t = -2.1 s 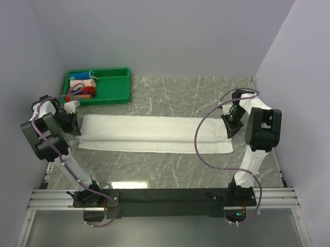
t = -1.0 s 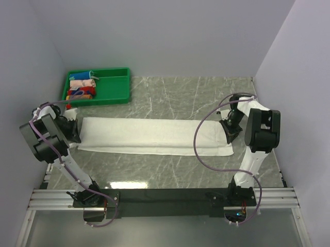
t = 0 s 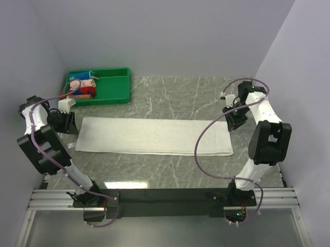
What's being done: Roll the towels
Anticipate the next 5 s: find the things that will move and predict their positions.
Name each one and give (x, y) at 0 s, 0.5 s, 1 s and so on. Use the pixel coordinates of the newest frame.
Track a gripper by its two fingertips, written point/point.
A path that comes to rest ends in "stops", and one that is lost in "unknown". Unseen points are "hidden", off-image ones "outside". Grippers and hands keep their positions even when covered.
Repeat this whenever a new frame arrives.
white towel: (155, 136) (155, 136) (157, 131) (157, 131) (157, 131) (157, 131) (157, 131) (164, 130) (156, 131) (151, 131) (150, 132)
robot's left gripper: (74, 132)/(79, 133) (89, 143)/(92, 143) (90, 137)/(95, 137) (86, 130)/(94, 129) (85, 125)/(92, 124) (86, 125)/(93, 124) (85, 124)/(92, 123) (81, 123)/(94, 122) (79, 125)/(93, 123) (76, 126)/(92, 124) (76, 126)/(91, 123)
robot's right gripper: (229, 131)/(232, 130) (225, 144)/(228, 143) (228, 125)/(236, 124) (224, 130)/(231, 130) (223, 131)/(230, 131) (226, 129)/(233, 129) (227, 130)/(227, 130) (237, 120)/(237, 120) (201, 122)/(201, 122) (185, 127)/(185, 127) (179, 126)/(179, 126)

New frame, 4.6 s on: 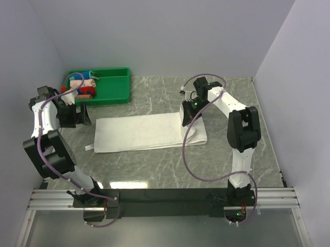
white towel: (151, 131) (149, 132) (148, 133) (146, 134) (145, 135) (145, 135) (158, 140) (175, 137) (165, 133) (156, 130) (154, 130)
robot's left gripper: (76, 126)/(92, 124) (76, 126)/(91, 123) (76, 128)/(92, 125) (77, 129)/(92, 126) (83, 126)/(94, 124) (107, 126)/(108, 126) (131, 125)/(132, 125) (160, 111)/(162, 111) (143, 100)/(151, 100) (142, 105)/(148, 106) (146, 105)/(151, 107)
robot's right gripper: (184, 126)/(184, 126) (177, 128)/(177, 128) (176, 130)/(176, 130) (175, 133)/(175, 133) (168, 132)/(172, 130) (185, 117)/(190, 115) (200, 143)/(204, 140) (207, 153)/(212, 151) (189, 151)/(194, 149) (176, 155)/(181, 155) (167, 157)/(172, 158)

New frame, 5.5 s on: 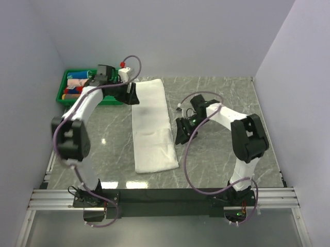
robot's left gripper: (131, 99)/(140, 103) (136, 146)/(140, 159) (149, 163)/(148, 178) (148, 172)/(148, 172) (147, 177)/(147, 177) (149, 159)/(149, 159) (146, 154)/(146, 154) (145, 144)/(145, 144) (146, 141)/(146, 142) stops
robot's right gripper: (175, 144)/(181, 144) (160, 146)/(162, 145) (156, 152)/(158, 151) (157, 154)/(159, 153) (155, 151)/(157, 150) (155, 158)/(157, 157) (152, 143)/(154, 142) (152, 147)/(154, 147) (159, 136)/(164, 135) (176, 128)/(180, 128) (164, 141)/(164, 141)

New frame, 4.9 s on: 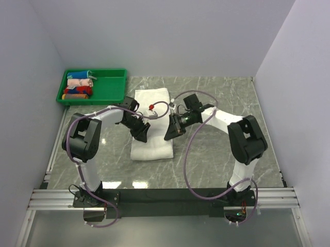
robot's left gripper: (146, 139)/(147, 142) (129, 133)/(131, 136) (139, 127)/(140, 132) (132, 137)/(134, 143) (143, 148)/(143, 164) (148, 150)/(148, 161) (147, 155)/(147, 157) (148, 153)/(148, 154) (148, 152)/(149, 152) (147, 152)/(148, 152) (137, 145)/(139, 146)
robot's right gripper: (165, 139)/(165, 139) (168, 144)/(168, 144) (168, 144)/(168, 144) (166, 145)/(166, 145) (166, 145)/(166, 145) (166, 145)/(166, 145) (172, 140)/(180, 139) (187, 141)/(194, 129) (163, 153)/(167, 139) (158, 151)/(158, 150) (153, 153)/(153, 153)

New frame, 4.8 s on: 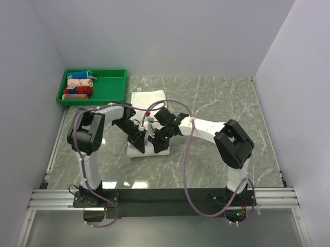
white towel: (148, 125) (147, 130) (149, 130) (149, 131) (151, 134) (152, 136) (152, 135) (151, 135) (149, 135) (147, 135) (145, 141)
robot's left gripper: (143, 151)/(144, 152) (123, 132)/(127, 137) (135, 149)/(137, 163) (141, 151)/(141, 163) (146, 158)/(145, 162) (146, 160)/(146, 164) (147, 159)/(147, 161) (147, 160)/(147, 161) (145, 158)/(146, 160) (121, 126)/(124, 129) (119, 138)/(123, 154)
robot's right gripper: (156, 152)/(156, 152) (154, 158)/(154, 158) (152, 158)/(152, 158) (152, 158)/(152, 158) (160, 151)/(162, 152) (187, 124)/(191, 122) (180, 144)/(184, 135) (153, 163)/(154, 147) (155, 158)/(155, 156) (149, 158)/(149, 155) (146, 161)/(147, 159)

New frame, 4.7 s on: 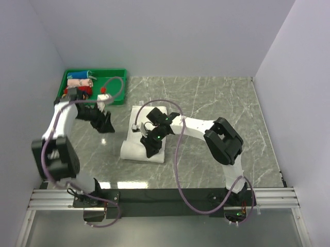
white towel: (145, 135) (144, 146) (146, 147) (146, 146) (146, 144) (145, 141) (144, 141) (142, 142) (139, 145) (142, 150) (145, 152)
robot's left gripper: (110, 123)/(115, 131) (130, 148)/(130, 166) (140, 160)/(138, 174) (142, 163)/(142, 167) (141, 156)/(142, 159) (141, 151)/(142, 151) (141, 151)/(141, 151) (135, 145)/(137, 145) (107, 121)/(111, 125) (123, 148)/(124, 164) (138, 151)/(135, 167)
robot's right gripper: (148, 157)/(149, 155) (147, 166)/(148, 166) (149, 166)/(150, 167) (153, 161)/(156, 159) (174, 131)/(180, 127) (172, 140)/(179, 129) (151, 161)/(152, 147) (147, 151)/(148, 150) (145, 151)/(146, 150) (148, 160)/(149, 160) (148, 160)/(149, 160)

